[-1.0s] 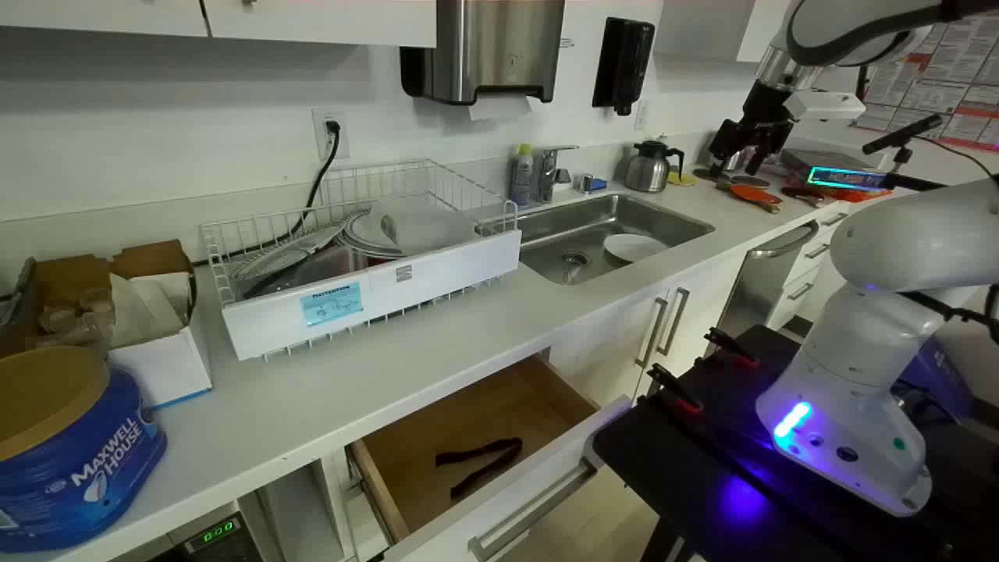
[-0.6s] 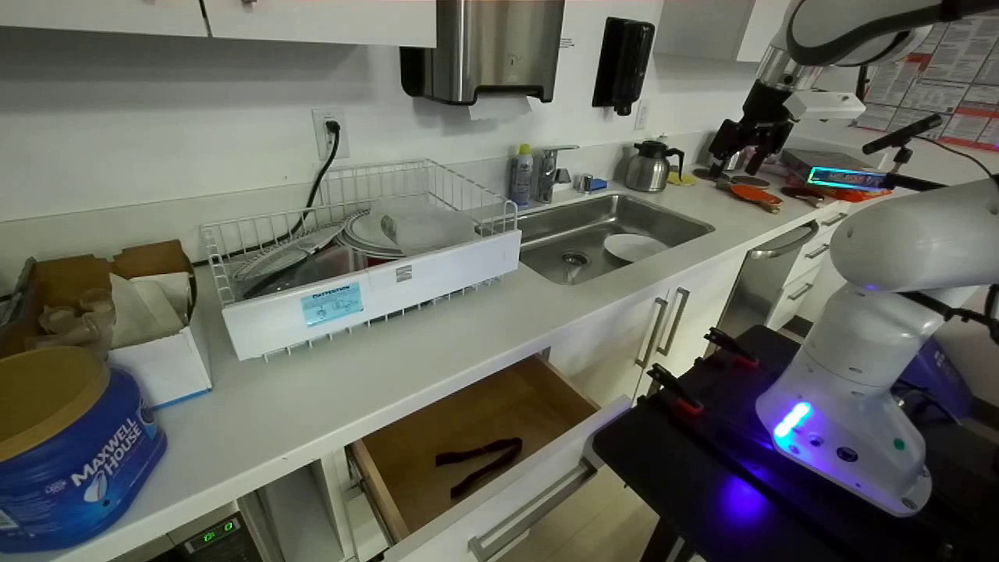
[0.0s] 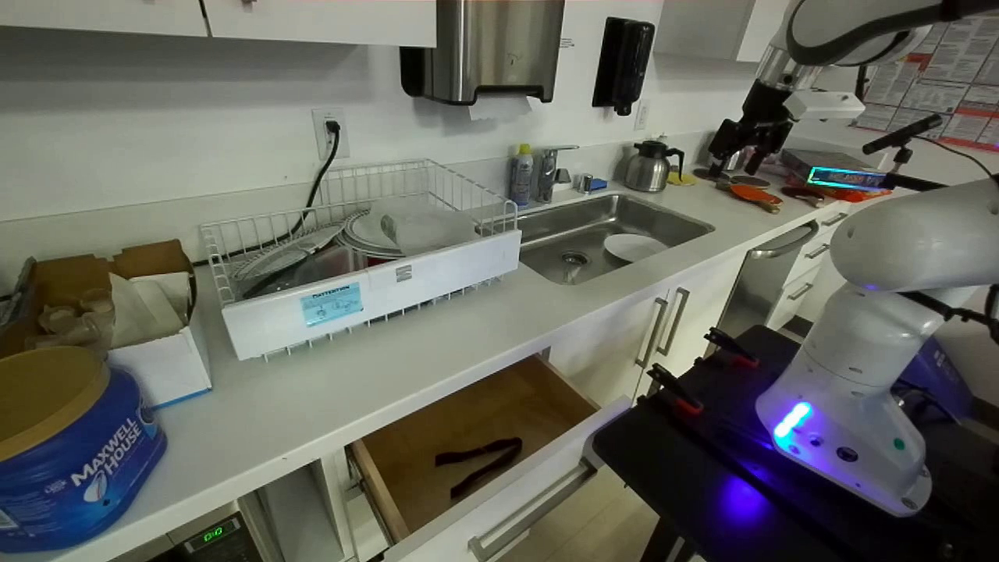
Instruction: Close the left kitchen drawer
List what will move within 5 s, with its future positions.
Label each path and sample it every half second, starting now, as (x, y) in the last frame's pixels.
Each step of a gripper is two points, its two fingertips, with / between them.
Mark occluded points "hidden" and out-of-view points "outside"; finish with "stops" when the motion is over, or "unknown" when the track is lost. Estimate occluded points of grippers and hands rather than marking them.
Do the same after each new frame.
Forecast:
gripper: (746, 173)/(713, 176) (704, 161)/(680, 173) (653, 184)/(643, 208) (648, 190)/(641, 215) (607, 175)/(616, 207) (530, 228)/(559, 267) (517, 271)/(559, 310) (507, 315)/(563, 352) (529, 445)/(604, 474) (526, 445)/(601, 471) (529, 498)/(603, 498)

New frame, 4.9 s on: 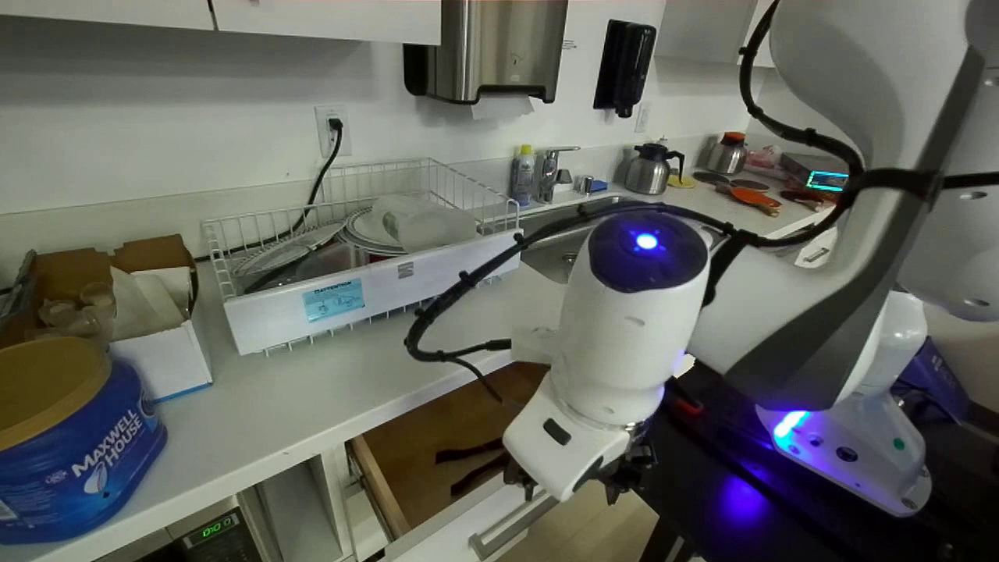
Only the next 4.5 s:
white kitchen drawer with metal handle: (489, 465) (489, 465) (489, 465) (489, 465) (487, 465) (476, 463) (459, 458) (440, 451) stops
gripper: (530, 490)/(604, 493) (534, 536)/(598, 510) (537, 538)/(596, 507) (512, 530)/(545, 498) (502, 533)/(509, 526) (485, 518)/(486, 518) (455, 468)/(455, 468) (430, 424)/(430, 423) (452, 462)/(452, 461) (500, 441)/(500, 441)

